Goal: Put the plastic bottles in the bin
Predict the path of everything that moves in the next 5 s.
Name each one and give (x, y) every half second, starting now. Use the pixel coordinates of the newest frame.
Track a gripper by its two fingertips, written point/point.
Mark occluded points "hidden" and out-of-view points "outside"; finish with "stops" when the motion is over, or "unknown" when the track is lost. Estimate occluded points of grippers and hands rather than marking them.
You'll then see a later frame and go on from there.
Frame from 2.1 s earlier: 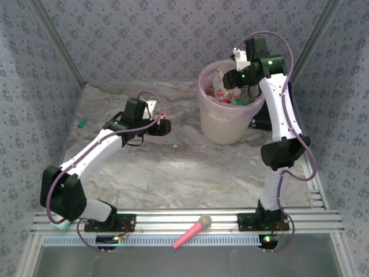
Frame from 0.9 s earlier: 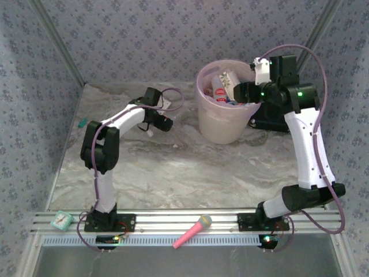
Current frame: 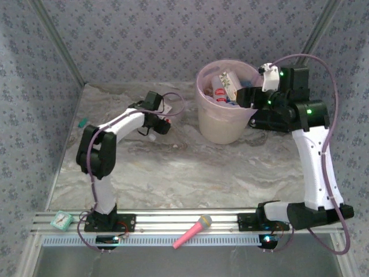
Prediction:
clear bottle with red and white label: (168, 117) (157, 110) (159, 114) (161, 118) (190, 76) (216, 66) (216, 82) (216, 83) (222, 83) (222, 85) (224, 87)
bottle with floral label: (232, 87) hidden hidden (233, 87) (233, 87) (233, 87) (234, 89) (234, 89) (240, 91) stops
robot's left gripper: (157, 125)/(166, 129) (147, 121)/(157, 122) (155, 132)/(162, 133) (154, 130)/(162, 131) (144, 131)/(161, 132) (143, 132)/(161, 134) (142, 133)/(160, 134) (141, 134)/(159, 134) (140, 135)/(159, 135) (136, 128)/(155, 127) (137, 128)/(156, 127)
robot's right gripper: (239, 94)/(255, 94) (189, 100)/(208, 95) (154, 104)/(172, 102) (154, 105)/(163, 104) (177, 61)/(187, 58) (217, 47)/(228, 44) (208, 72)/(217, 69) (208, 73)/(218, 72) (216, 72)/(228, 73) (216, 78)/(232, 79) (228, 74)/(243, 74)

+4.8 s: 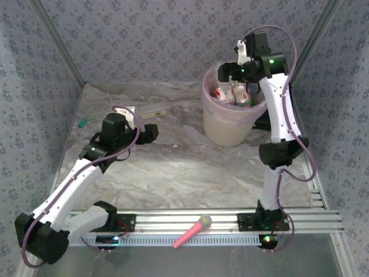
square clear bottle with cream label: (153, 111) (153, 111) (153, 111) (154, 109) (156, 108) (156, 106) (156, 106) (159, 107) (164, 109) (170, 110) (174, 110)
robot's left gripper: (136, 128)/(155, 127) (136, 127)/(155, 127) (130, 109)/(150, 111) (136, 103)/(151, 107) (138, 110)/(153, 115) (140, 108)/(155, 115) (142, 109)/(157, 116) (145, 113)/(154, 117) (141, 105)/(151, 107) (165, 124)/(174, 127) (170, 126)/(179, 129)
robot's right gripper: (222, 76)/(242, 77) (220, 78)/(232, 78) (222, 75)/(238, 74) (235, 95)/(251, 95) (239, 99)/(254, 99) (239, 99)/(254, 99) (240, 99)/(256, 100) (240, 99)/(256, 100) (213, 96)/(226, 94) (172, 94)/(190, 92) (170, 99)/(180, 98)

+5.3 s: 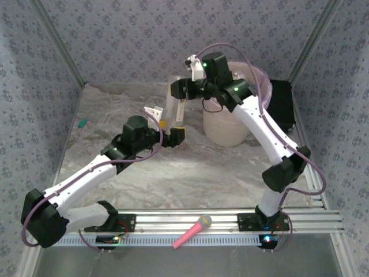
clear bottle with red and white label: (225, 87) (225, 87) (225, 87) (222, 89) (219, 92) (217, 95) stops
square clear bottle with cream label: (176, 103) (239, 65) (256, 77) (253, 82) (246, 85) (242, 88) stops
white bin with pink liner: (235, 104) (235, 104) (235, 104) (232, 104) (228, 105) stops
bottle with floral label: (241, 88) (241, 88) (240, 88) (234, 88) (228, 88) (223, 88) stops
robot's left gripper: (167, 123)/(184, 129) (163, 126)/(181, 132) (161, 126)/(179, 132) (161, 127)/(179, 132) (161, 127)/(179, 132) (161, 127)/(179, 133) (162, 128)/(180, 133) (161, 129)/(179, 134) (154, 129)/(173, 133) (117, 121)/(140, 121) (90, 144)/(112, 138)
robot's right gripper: (171, 90)/(181, 88) (237, 51)/(249, 51) (261, 58)/(272, 59) (253, 74)/(264, 75) (242, 74)/(252, 73) (226, 80)/(244, 79) (235, 76)/(250, 75) (234, 76)/(245, 76) (232, 74)/(252, 73) (273, 83)/(299, 89) (261, 137)/(282, 144)

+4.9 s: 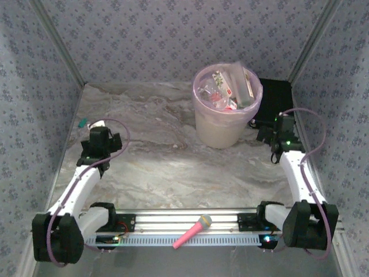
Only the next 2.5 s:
robot's left gripper: (91, 142)/(113, 137) (92, 141)/(112, 135) (93, 138)/(113, 133) (98, 133)/(117, 129) (105, 134)/(125, 133) (105, 133)/(125, 131)
robot's right gripper: (265, 132)/(286, 139) (248, 133)/(268, 137) stops

